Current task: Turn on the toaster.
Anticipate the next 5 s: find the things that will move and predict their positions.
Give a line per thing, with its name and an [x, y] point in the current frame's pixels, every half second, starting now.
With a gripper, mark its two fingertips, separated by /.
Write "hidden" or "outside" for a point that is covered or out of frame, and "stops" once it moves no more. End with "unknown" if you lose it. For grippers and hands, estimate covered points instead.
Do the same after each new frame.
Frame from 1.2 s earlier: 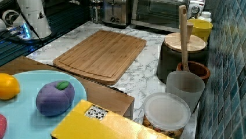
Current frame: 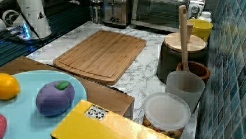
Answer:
toaster lever: [112, 3] [112, 3] [112, 3] [112, 3] [112, 3] [112, 3] [112, 5] [112, 8] [112, 12] [112, 14] [112, 14]
black robot gripper: outside outside outside outside outside outside [110, 3]/[113, 3] [110, 7]/[113, 7] [110, 11]/[113, 11] [110, 13]/[113, 14] [110, 13]/[114, 14]

